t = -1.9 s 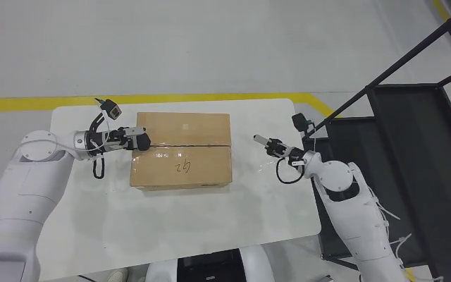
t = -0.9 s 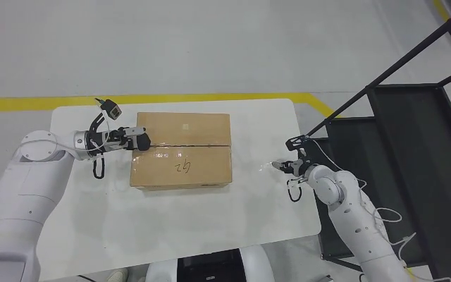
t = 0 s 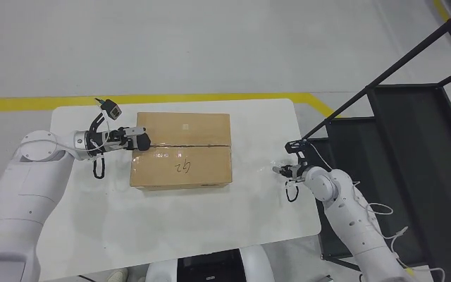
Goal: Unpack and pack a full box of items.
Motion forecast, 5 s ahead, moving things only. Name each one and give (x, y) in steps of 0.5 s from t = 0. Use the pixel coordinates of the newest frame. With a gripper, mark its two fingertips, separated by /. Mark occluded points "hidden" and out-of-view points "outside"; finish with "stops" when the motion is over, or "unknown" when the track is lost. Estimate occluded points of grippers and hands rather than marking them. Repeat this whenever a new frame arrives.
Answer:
clear tape strip: (256, 162) (256, 162) (256, 162) (256, 162) (256, 162) (259, 161) (266, 154) (268, 152) (271, 150) (270, 159) (266, 161)
robot's right gripper: (271, 169)/(300, 163) (272, 167)/(292, 163) (276, 165)/(289, 162) (270, 168)/(295, 163) (277, 166)/(281, 165) (280, 158)/(281, 158) (297, 149)/(297, 149) (317, 132)/(317, 132) (318, 148)/(319, 148) (304, 162)/(304, 162) (289, 165)/(311, 167)

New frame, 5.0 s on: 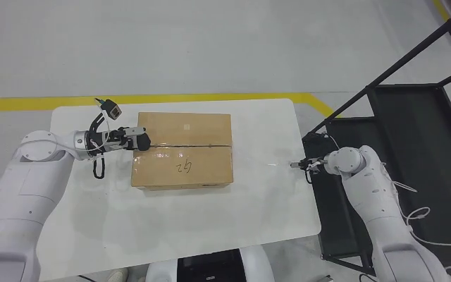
clear tape strip: (266, 161) (269, 160) (271, 158) (266, 158) (261, 160) (261, 160) (261, 159) (261, 159) (260, 149) (255, 138) (237, 130)
robot's right gripper: (289, 165)/(311, 167) (298, 160)/(326, 165) (304, 158)/(335, 162) (287, 155)/(311, 159) (273, 160)/(292, 161) (274, 156)/(298, 158) (277, 159)/(290, 160) (282, 155)/(282, 155) (285, 142)/(285, 143) (273, 127)/(273, 127) (245, 120)/(245, 120)

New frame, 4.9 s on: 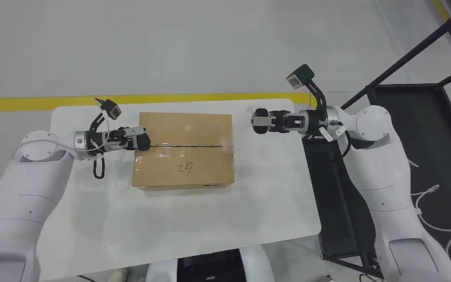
clear tape strip: (240, 130) (225, 128) (212, 125) (219, 118) (236, 110) (237, 108) (215, 120) (200, 131) (193, 137) (191, 136) (190, 134)
robot's left gripper: (149, 142)/(143, 129) (149, 142)/(143, 129) (149, 142)/(143, 129) (149, 142)/(143, 129) (149, 142)/(143, 129) (149, 142)/(143, 129) (149, 142)/(143, 129) (149, 142)/(143, 129) (149, 142)/(143, 129) (149, 142)/(143, 129) (139, 140)/(133, 126)
robot's right gripper: (250, 122)/(250, 122) (220, 109)/(220, 109) (202, 111)/(202, 111) (209, 100)/(209, 100) (243, 79)/(243, 79) (248, 77)/(248, 77) (200, 98)/(200, 98) (169, 127)/(169, 127) (157, 136)/(157, 136) (160, 133)/(160, 133) (159, 126)/(159, 126)

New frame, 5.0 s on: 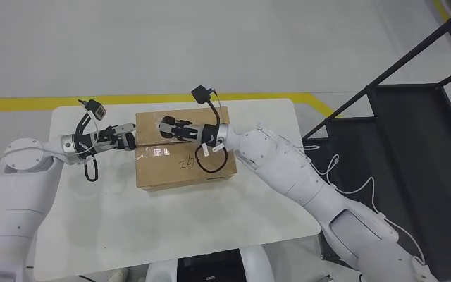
clear tape strip: (190, 134) (190, 137) (188, 141) (186, 143) (185, 144) (186, 144) (187, 144) stops
robot's left gripper: (139, 140)/(133, 126) (134, 139)/(127, 124) (138, 140)/(133, 126) (142, 139)/(137, 125) (135, 140)/(132, 125) (136, 152)/(134, 131) (143, 149)/(143, 128) (146, 147)/(146, 127) (150, 149)/(153, 129) (152, 150)/(158, 137) (155, 147)/(156, 144)
robot's right gripper: (159, 126)/(159, 126) (162, 133)/(162, 133) (157, 139)/(159, 138) (149, 151)/(167, 132) (182, 146)/(195, 126) (198, 156)/(208, 137) (203, 153)/(213, 136) (203, 155)/(213, 138) (203, 154)/(214, 138) stops

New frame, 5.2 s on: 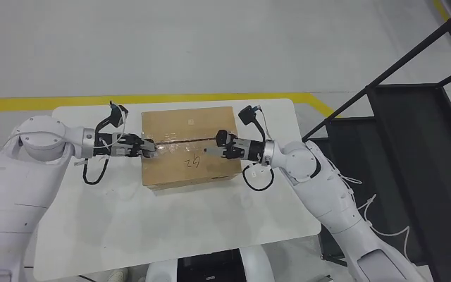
robot's left gripper: (158, 148)/(158, 148) (166, 132)/(166, 132) (171, 127)/(171, 127) (153, 134)/(153, 134) (145, 142)/(145, 142) (142, 142)/(143, 142) (141, 140)/(142, 140) (141, 141)/(141, 141) (127, 136)/(141, 125) (127, 125)/(132, 114) (163, 121)/(170, 113)
robot's right gripper: (206, 152)/(217, 137) (209, 155)/(222, 143) (206, 158)/(222, 147) (206, 159)/(221, 147) (205, 159)/(220, 147) (207, 157)/(222, 146) (208, 157)/(223, 145) (208, 157)/(223, 145) (208, 156)/(223, 144) (215, 146)/(227, 136) (218, 128)/(229, 125)

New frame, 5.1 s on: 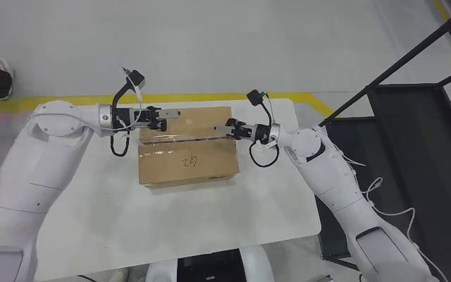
robot's left gripper: (171, 122)/(178, 113) (181, 133)/(190, 120) (189, 136)/(196, 122) (184, 137)/(192, 123) (157, 135)/(163, 119) (144, 139)/(147, 123) (137, 148)/(141, 131) (135, 152)/(139, 133) (139, 150)/(141, 131) (137, 146)/(136, 126) (144, 146)/(144, 126)
robot's right gripper: (215, 129)/(226, 127) (209, 142)/(219, 138) (210, 141)/(217, 138) (213, 136)/(220, 136) (230, 133)/(236, 134) (229, 136)/(235, 137) stops

